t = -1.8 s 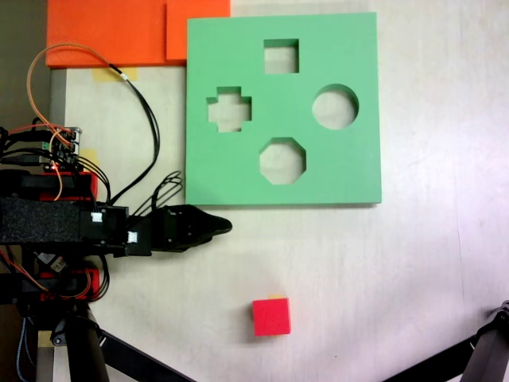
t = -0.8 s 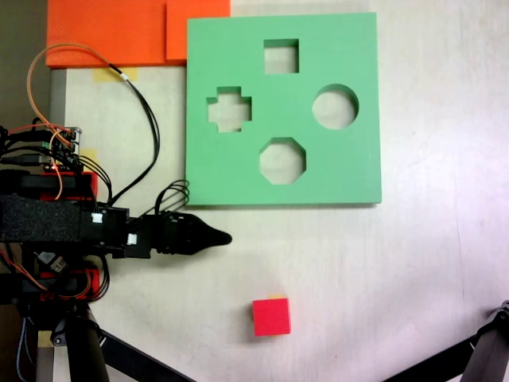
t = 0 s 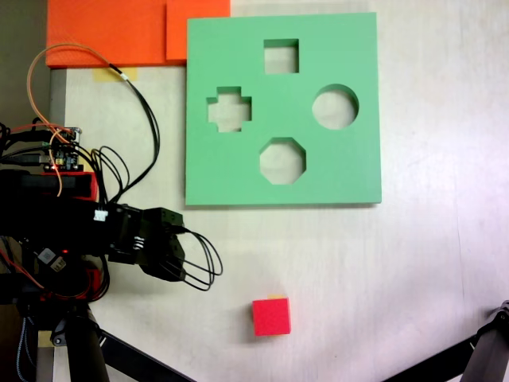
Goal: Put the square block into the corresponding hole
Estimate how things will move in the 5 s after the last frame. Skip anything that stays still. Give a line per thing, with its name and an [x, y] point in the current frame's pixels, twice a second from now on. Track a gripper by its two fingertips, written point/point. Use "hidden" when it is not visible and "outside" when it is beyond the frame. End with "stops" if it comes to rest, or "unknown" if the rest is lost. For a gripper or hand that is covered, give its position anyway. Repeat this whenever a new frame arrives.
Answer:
red square block: [271, 317] [271, 317] [271, 317] [271, 317] [272, 313] [273, 309] [274, 306] [274, 287] [271, 205] [268, 123] [268, 70]
black robot gripper: [177, 275]/[173, 244] [191, 288]/[196, 223] [249, 344]/[251, 279] [261, 358]/[268, 293] [264, 344]/[271, 292] [267, 331]/[275, 291] [268, 325]/[276, 288] [268, 306]/[275, 268] [263, 222]/[268, 186] [258, 139]/[261, 104] [257, 86]/[258, 52]

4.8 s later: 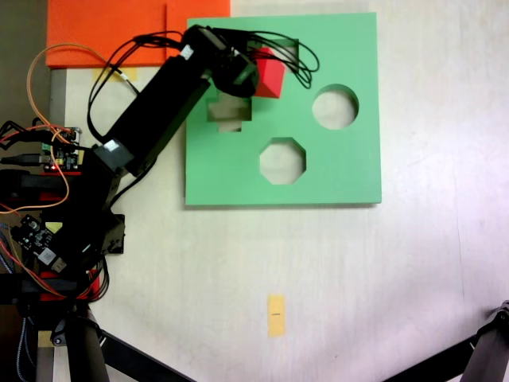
red square block: [266, 73] [272, 66] [277, 58] [281, 52] stops
black robot gripper: [254, 89]/[256, 54] [260, 82]/[261, 48] [265, 75]/[267, 42] [270, 72]/[271, 37] [274, 82]/[271, 38] [279, 93]/[271, 38] [287, 103]/[269, 41] [302, 146]/[266, 82] [287, 264]/[271, 210] [255, 248]/[255, 245] [235, 238]/[235, 235]

